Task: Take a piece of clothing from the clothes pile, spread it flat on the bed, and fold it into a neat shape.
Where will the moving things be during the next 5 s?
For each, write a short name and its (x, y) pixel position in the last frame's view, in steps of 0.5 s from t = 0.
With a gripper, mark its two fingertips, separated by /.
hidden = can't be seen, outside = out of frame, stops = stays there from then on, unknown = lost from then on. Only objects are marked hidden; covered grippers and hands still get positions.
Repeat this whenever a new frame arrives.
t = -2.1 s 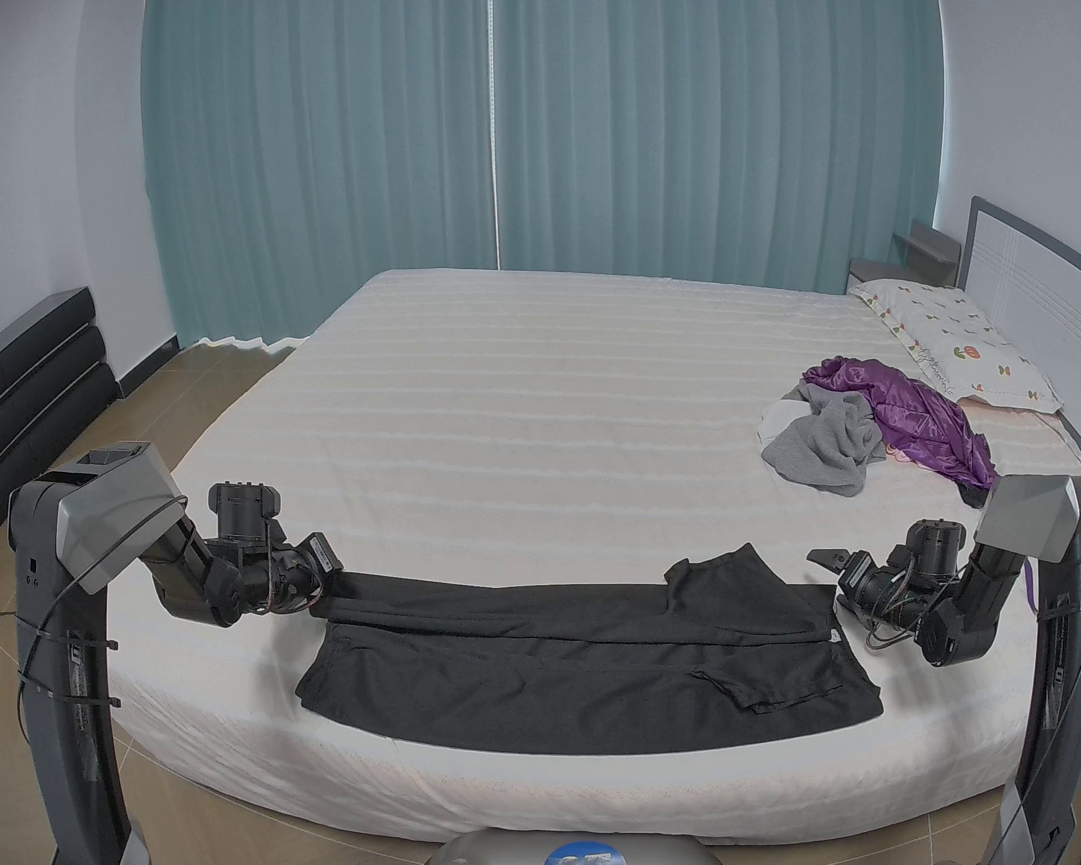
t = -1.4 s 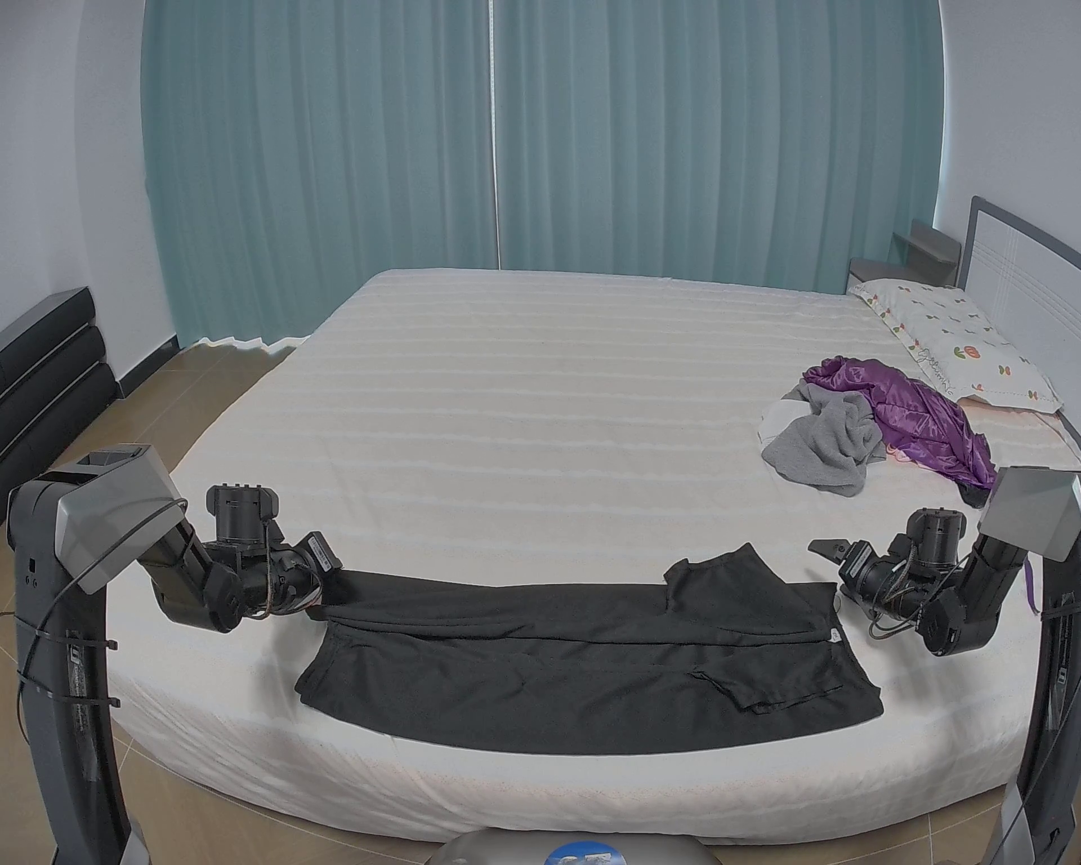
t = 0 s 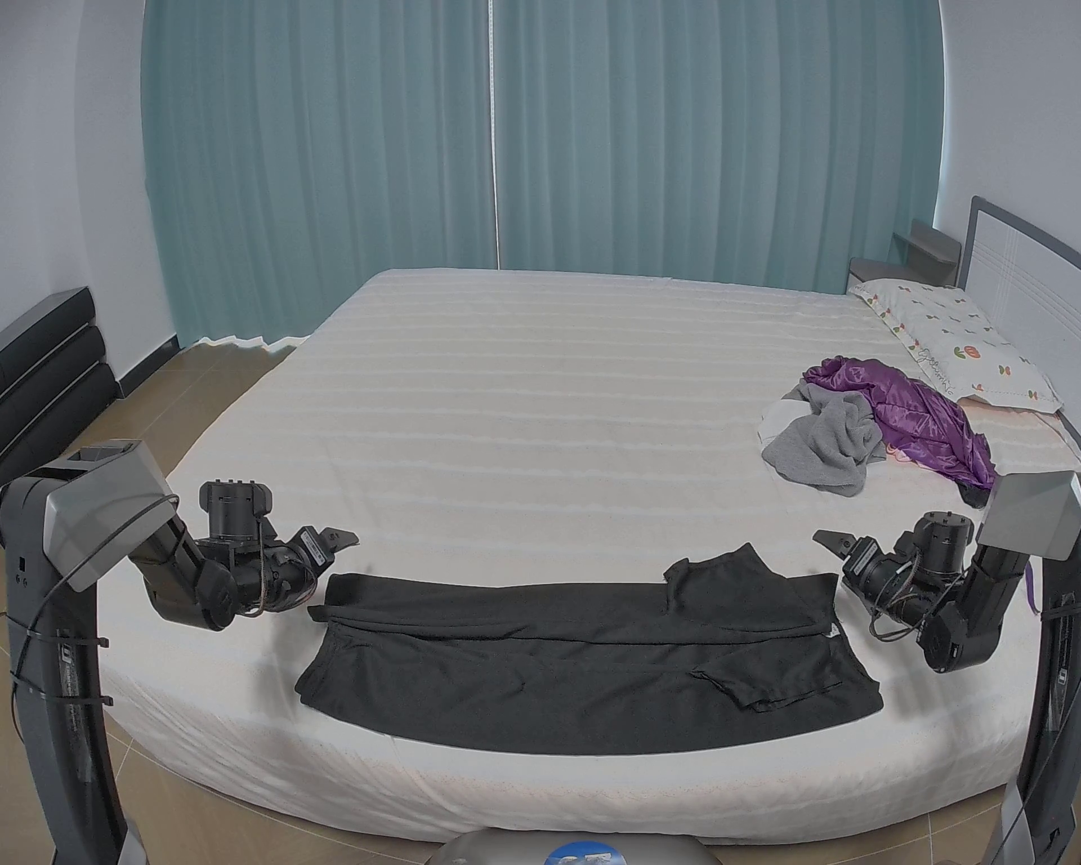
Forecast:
black shirt: (595, 659) (595, 648) (596, 635) stops
robot's left gripper: (311, 579)/(353, 539) (281, 619)/(325, 569) (282, 667)/(329, 621) (288, 683)/(339, 640) (299, 681)/(347, 639) (317, 659)/(320, 656) (315, 657)/(317, 654) (312, 656)/(315, 653) (305, 662)/(308, 660) (289, 682)/(328, 653) (279, 660)/(328, 615)
robot's right gripper: (817, 538)/(845, 580) (833, 585)/(856, 636) (842, 606)/(862, 662) (835, 624)/(857, 679) (832, 624)/(860, 676) (821, 658)/(858, 703) (826, 665)/(856, 705) (846, 682)/(848, 684) (853, 681)/(855, 684) (837, 665)/(868, 702) (824, 608)/(854, 660)

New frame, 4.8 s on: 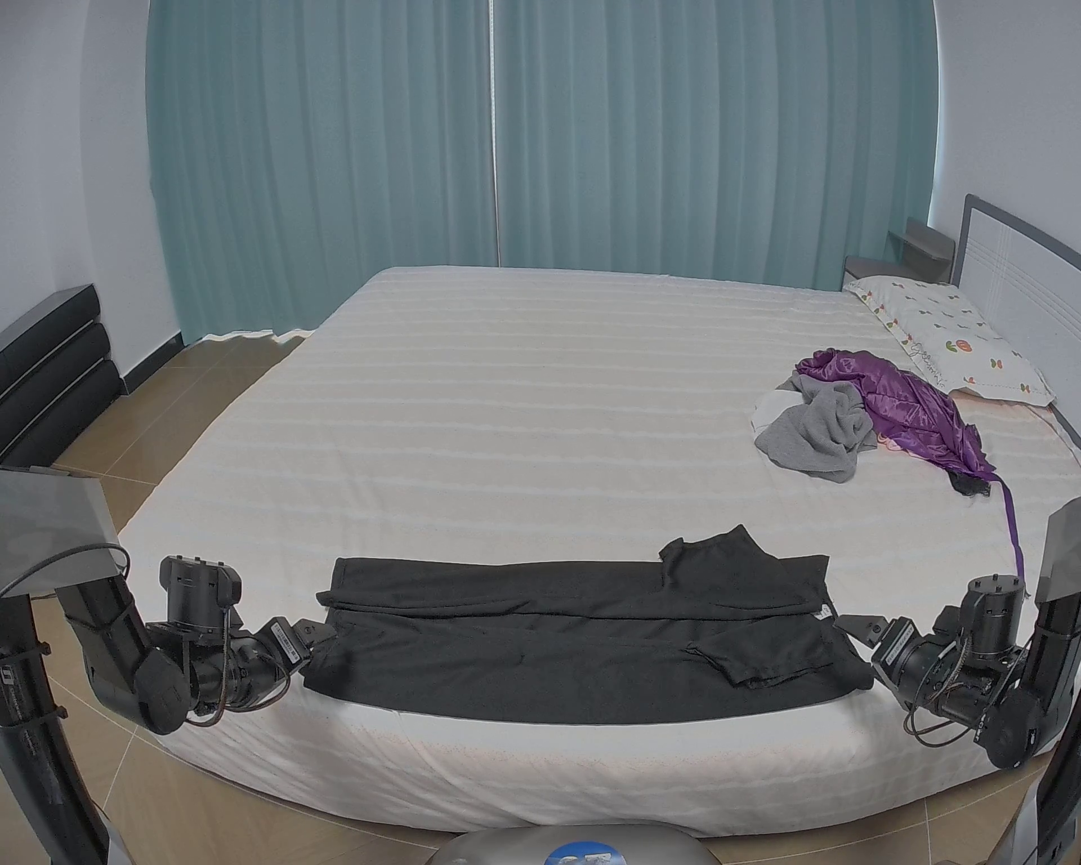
black shirt: (595, 634) (595, 634) (595, 634) (595, 634) (595, 634) (595, 634) (595, 634) (595, 636) (595, 657) stops
robot's left gripper: (280, 675)/(331, 632) (289, 653)/(332, 601) (296, 648)/(337, 594) (297, 649)/(338, 595) (297, 650)/(338, 597) (296, 651)/(338, 598) (295, 651)/(336, 597) (292, 642)/(332, 588) (292, 632)/(333, 578) (300, 630)/(346, 582) (326, 609)/(330, 604)
robot's right gripper: (840, 624)/(873, 671) (791, 616)/(821, 669) (766, 632)/(798, 684) (772, 630)/(789, 660) (785, 658)/(787, 661) (793, 657)/(795, 660) (792, 689)/(798, 697) (810, 621)/(838, 676) (828, 602)/(852, 658) (829, 602)/(853, 659) (815, 599)/(841, 655)

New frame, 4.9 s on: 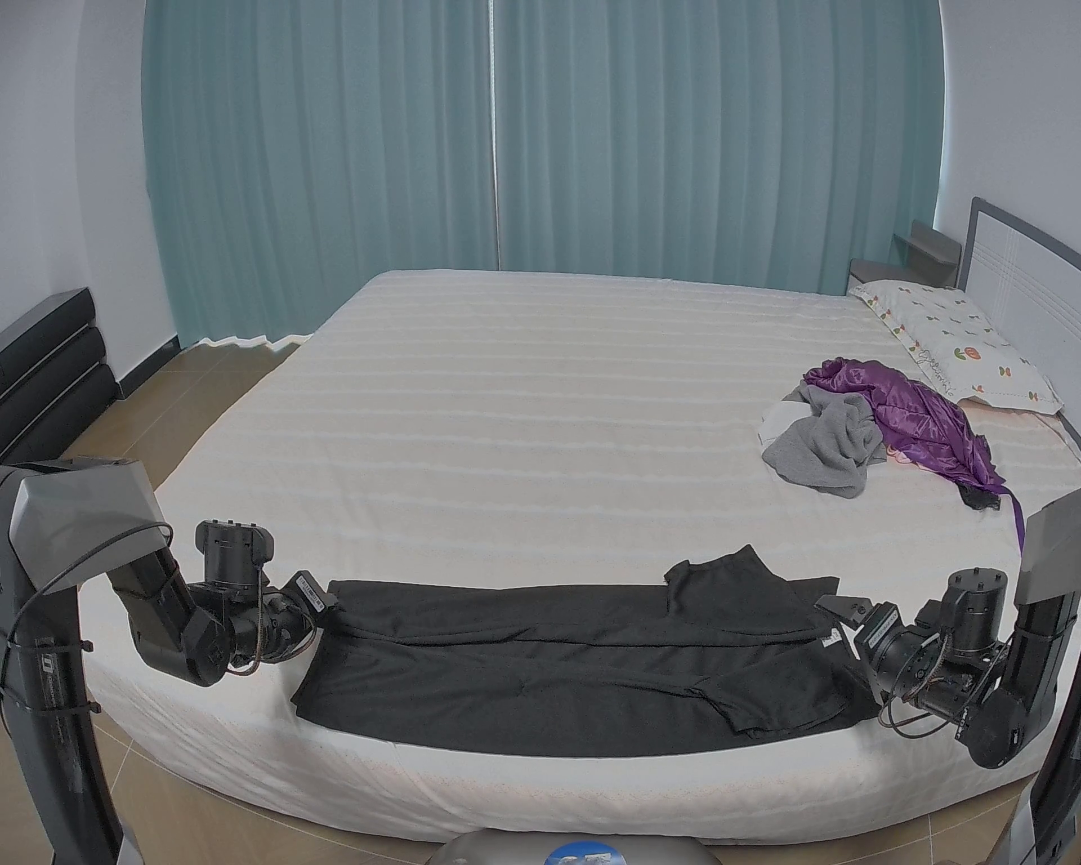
black shirt: (595, 661) (593, 661) (593, 661) (591, 661) (588, 655) (581, 622) (581, 615) (579, 615) (581, 622) (583, 639) (586, 655)
robot's left gripper: (320, 614)/(335, 599) (321, 589)/(323, 586) (320, 578)/(323, 576) (319, 576)/(322, 573) (316, 549)/(319, 546) (322, 493)/(324, 490) (326, 482)/(329, 479) (321, 475)/(323, 472) (323, 488)/(325, 485) (312, 523)/(314, 521) (300, 559)/(303, 557)
robot's right gripper: (822, 604)/(847, 661) (779, 598)/(811, 653) (766, 582)/(802, 636) (791, 601)/(793, 604) (800, 569)/(802, 572) (808, 494)/(809, 497) (807, 486)/(808, 489) (806, 491)/(808, 494) (804, 504)/(805, 507) (812, 538)/(814, 541) (815, 576)/(817, 579)

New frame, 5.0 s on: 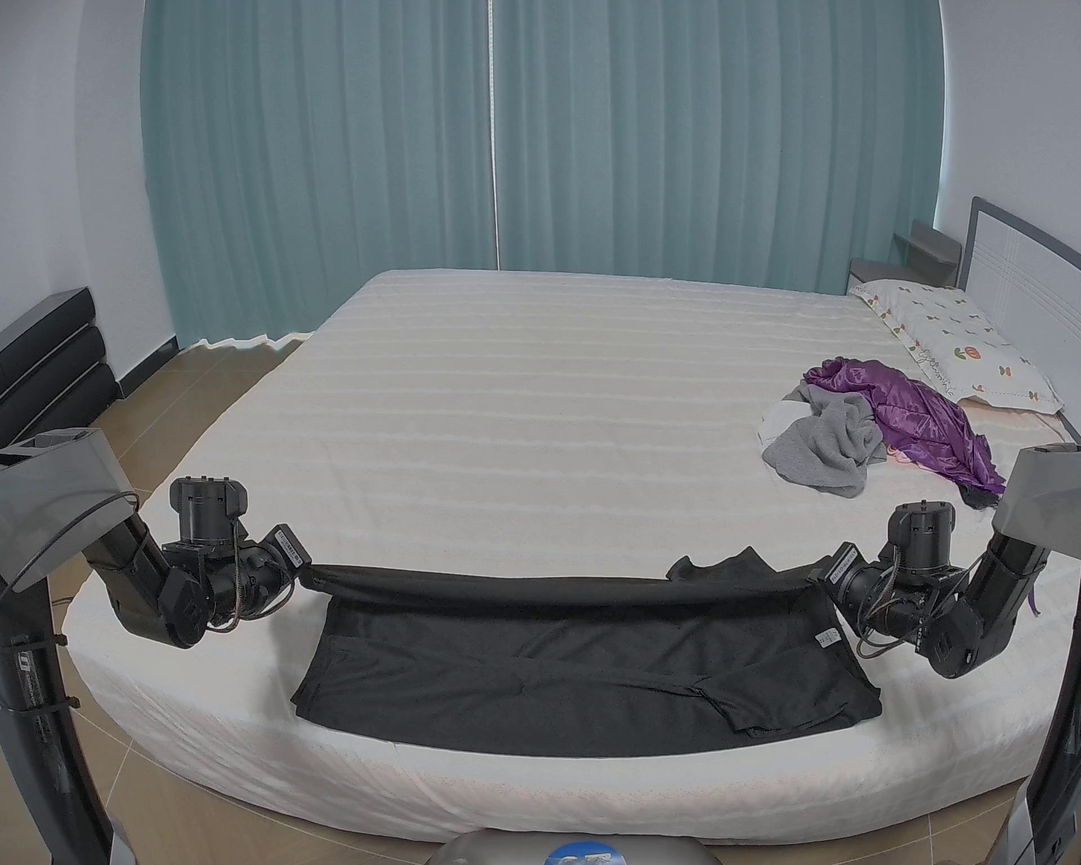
robot's left gripper: (300, 559)/(303, 557) (295, 581)/(297, 579) (294, 614)/(297, 612) (273, 628)/(324, 587) (298, 584)/(346, 541) (314, 600)/(361, 559) (321, 610)/(369, 570) (323, 611)/(371, 572) (323, 611)/(369, 575) (337, 594)/(340, 592) (317, 610)/(360, 567)
robot's right gripper: (815, 576)/(817, 579) (820, 603)/(822, 606) (814, 631)/(816, 633) (796, 607)/(833, 645) (819, 541)/(849, 590) (834, 541)/(854, 598) (836, 551)/(856, 608) (835, 554)/(855, 611) (836, 553)/(856, 610) (831, 544)/(851, 601) (831, 538)/(852, 594)

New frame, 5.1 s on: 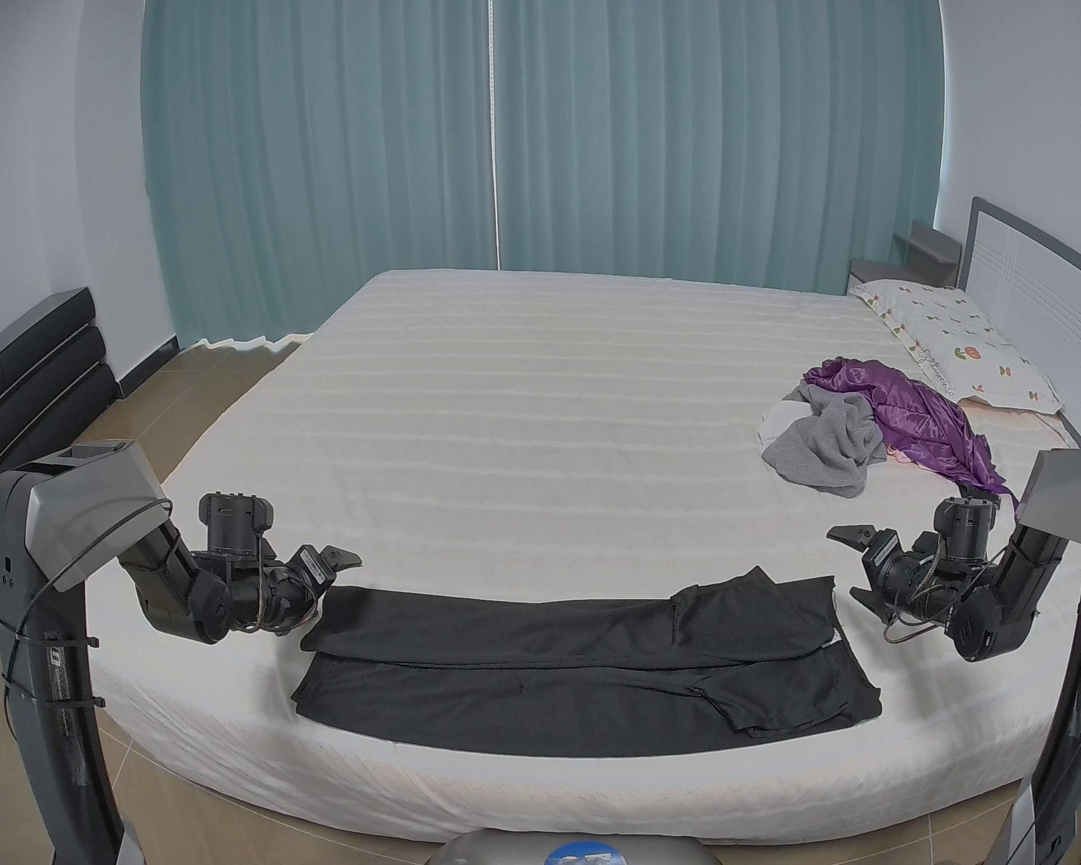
black shirt: (591, 669) (591, 669) (591, 669) (591, 669) (592, 666) (592, 657) (593, 645) stops
robot's left gripper: (313, 607)/(356, 560) (299, 596)/(339, 546) (299, 597)/(339, 547) (299, 598)/(340, 548) (295, 607)/(336, 557) (293, 627)/(337, 578) (299, 610)/(350, 572) (314, 618)/(367, 589) (318, 621)/(372, 593) (325, 626)/(380, 600) (328, 631)/(381, 607)
robot's right gripper: (832, 535)/(853, 591) (826, 534)/(848, 587) (821, 562)/(835, 588) (834, 572)/(835, 575) (837, 535)/(855, 591) (837, 555)/(854, 612) (835, 561)/(852, 618) (832, 567)/(848, 624) stops

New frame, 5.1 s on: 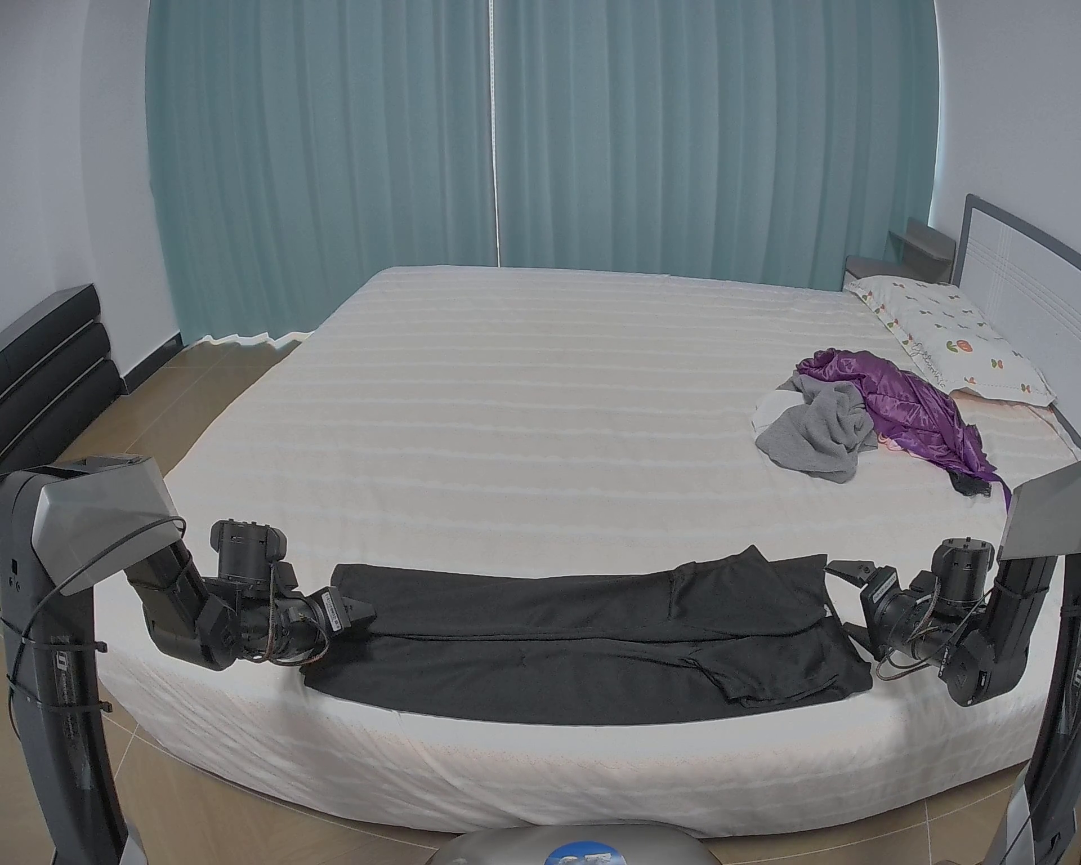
black shirt: (593, 642) (593, 642) (593, 642) (593, 642) (593, 642) (594, 629) (595, 618) (595, 615) (568, 615) (532, 617) (486, 618)
robot's left gripper: (334, 630)/(374, 611) (351, 622)/(356, 620) (350, 619)/(355, 617) (350, 619)/(355, 616) (350, 617)/(355, 615) (350, 615)/(355, 612) (351, 599)/(355, 596) (355, 587)/(360, 583) (368, 572)/(373, 569) (414, 561)/(420, 558) (467, 555)/(473, 552)

